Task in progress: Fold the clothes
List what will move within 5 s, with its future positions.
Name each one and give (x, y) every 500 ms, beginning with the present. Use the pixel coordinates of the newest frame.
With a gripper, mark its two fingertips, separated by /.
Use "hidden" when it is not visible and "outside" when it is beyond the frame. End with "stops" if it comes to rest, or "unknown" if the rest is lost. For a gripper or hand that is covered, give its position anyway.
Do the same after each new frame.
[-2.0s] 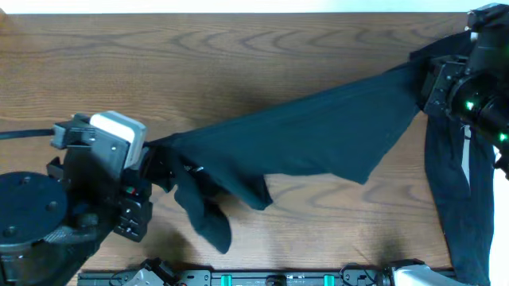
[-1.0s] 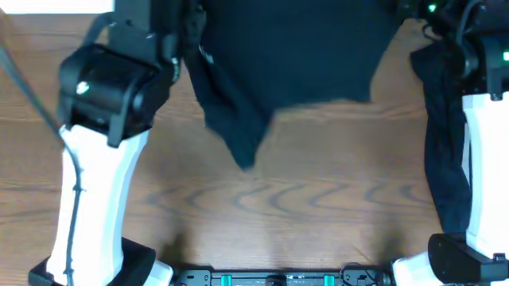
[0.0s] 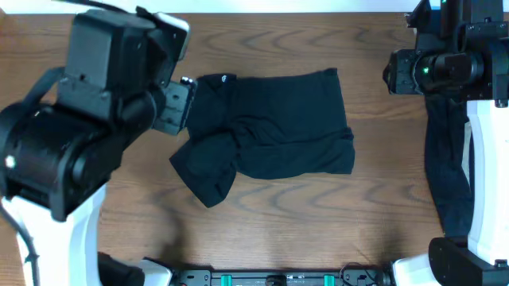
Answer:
black t-shirt: (264, 132) (264, 132) (264, 132) (264, 132) (264, 132) (264, 132) (263, 130) (240, 120) stops
robot's left gripper: (149, 71)/(187, 86) (82, 76)/(130, 74) (130, 109)/(165, 107) (161, 140)/(189, 138) (167, 144)/(192, 141) (173, 152)/(189, 150) (173, 138)/(174, 138) (132, 94)/(133, 94) (93, 105)/(115, 96) (98, 113)/(124, 104) (102, 161)/(130, 153)
robot's right gripper: (383, 75)/(406, 75) (370, 83)/(404, 83) (343, 98)/(367, 101) (324, 125)/(349, 125) (324, 125)/(348, 125) (317, 128)/(341, 127) (316, 125)/(339, 124) (314, 122)/(339, 121) (316, 142)/(337, 141) (322, 152)/(335, 152) (331, 148)/(332, 148)

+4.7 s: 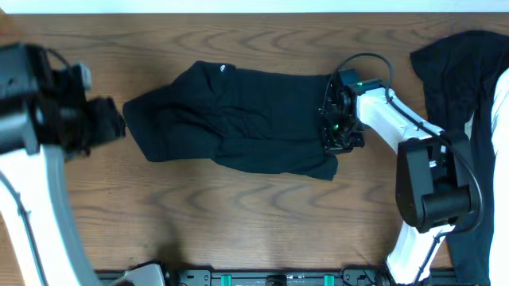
black t-shirt: (237, 120) (238, 122) (239, 122) (239, 122) (239, 122) (238, 125) (235, 130) (235, 132) (235, 133) (237, 139) (238, 145)
robot's left gripper: (96, 136)/(124, 127) (118, 176)/(144, 168) (168, 180)/(189, 176) (205, 153)/(226, 157) (206, 147)/(219, 150) (200, 157)/(201, 157) (170, 188)/(171, 188) (167, 196)/(168, 196) (165, 199)/(166, 199) (164, 202)/(165, 202) (161, 206)/(178, 206)
robot's right gripper: (326, 154)/(328, 154) (333, 157)/(336, 157) (321, 173)/(332, 171) (320, 170)/(333, 168) (321, 170)/(333, 168) (321, 170)/(333, 169) (323, 164)/(338, 162) (316, 167)/(333, 166) (319, 175)/(319, 175) (346, 187)/(346, 187) (345, 194)/(356, 193)

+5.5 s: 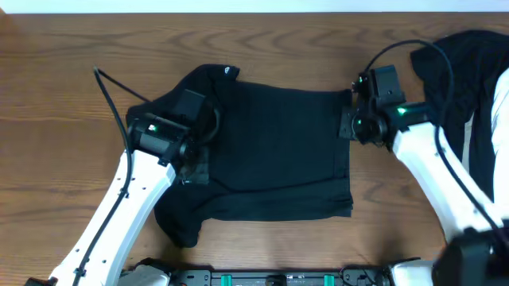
black t-shirt: (240, 152) (240, 150) (243, 145) (248, 141) (248, 141) (248, 141) (246, 136) (243, 131) (243, 130) (248, 130) (269, 128)
robot's left gripper: (173, 172)/(198, 173) (188, 156)/(204, 157) (189, 155)/(205, 157) (187, 146)/(214, 148) (206, 90)/(212, 90) (216, 92)/(219, 92) (192, 68)/(200, 68) (164, 59)/(193, 58) (148, 78)/(180, 76) (134, 111)/(172, 109) (139, 142)/(170, 139)
robot's right gripper: (340, 126)/(348, 127) (340, 113)/(340, 113) (342, 82)/(342, 82) (357, 76)/(370, 83) (355, 79)/(365, 82) (331, 100)/(340, 102) (320, 109)/(328, 109) (317, 109)/(326, 109) (315, 93)/(315, 93) (356, 103)/(356, 103) (376, 109)/(381, 110)

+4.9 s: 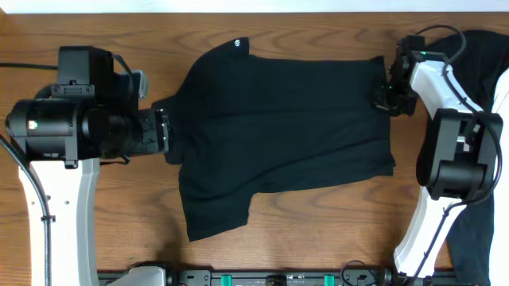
black t-shirt: (269, 128) (269, 128) (269, 128) (269, 128) (269, 128) (267, 128) (267, 128) (266, 128) (267, 130) (269, 135) (271, 139)
robot's left gripper: (136, 137)/(172, 134) (147, 169)/(173, 163) (181, 216)/(205, 200) (184, 225)/(205, 208) (194, 215)/(195, 215) (182, 200)/(182, 199) (179, 195)/(180, 194) (179, 198)/(179, 198) (178, 200)/(179, 200) (179, 202)/(180, 201) (182, 204)/(183, 203)
robot's right gripper: (381, 111)/(382, 111) (378, 87)/(400, 94) (376, 104)/(398, 111) (376, 106)/(397, 113) (383, 115)/(408, 123) (371, 158)/(389, 166) (355, 165)/(368, 171) (352, 156)/(366, 163) (348, 163)/(348, 163) (358, 159)/(358, 159) (368, 173)/(368, 173)

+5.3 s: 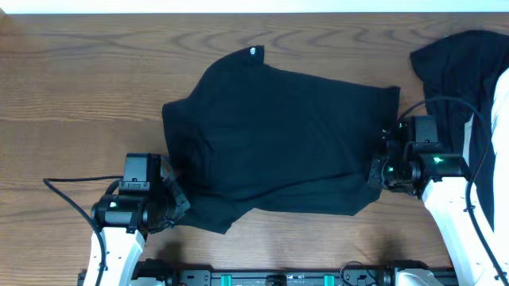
robot's right gripper: (364, 173)/(375, 176) (358, 188)/(368, 191) (350, 193)/(354, 194) (367, 192)/(367, 192) (372, 179)/(382, 181) (368, 190)/(376, 192) (359, 191)/(359, 191) (362, 186)/(378, 190) (360, 193)/(360, 193) (360, 182)/(380, 187) (367, 195)/(369, 196)

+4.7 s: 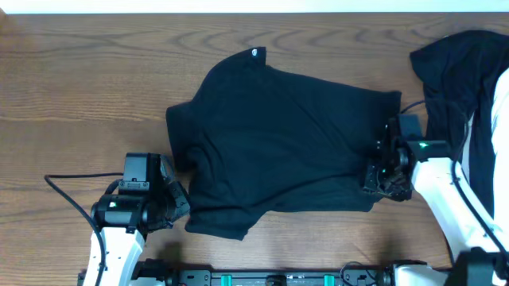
robot's left gripper: (177, 207)/(189, 201) (176, 207)/(189, 200) (176, 209)/(189, 201) (199, 218)/(213, 215) (217, 222)/(232, 226) (227, 213)/(242, 221) (234, 223)/(252, 237) (244, 232)/(249, 235) (222, 218)/(223, 219) (205, 207)/(206, 207) (205, 207)/(206, 207)
robot's right gripper: (362, 186)/(380, 191) (367, 197)/(367, 197) (362, 173)/(362, 173) (370, 179)/(370, 179) (371, 177)/(371, 177) (371, 177)/(371, 177) (371, 177)/(371, 177) (371, 177)/(371, 177) (376, 177)/(380, 178) (369, 192)/(374, 193) (347, 199)/(360, 202)

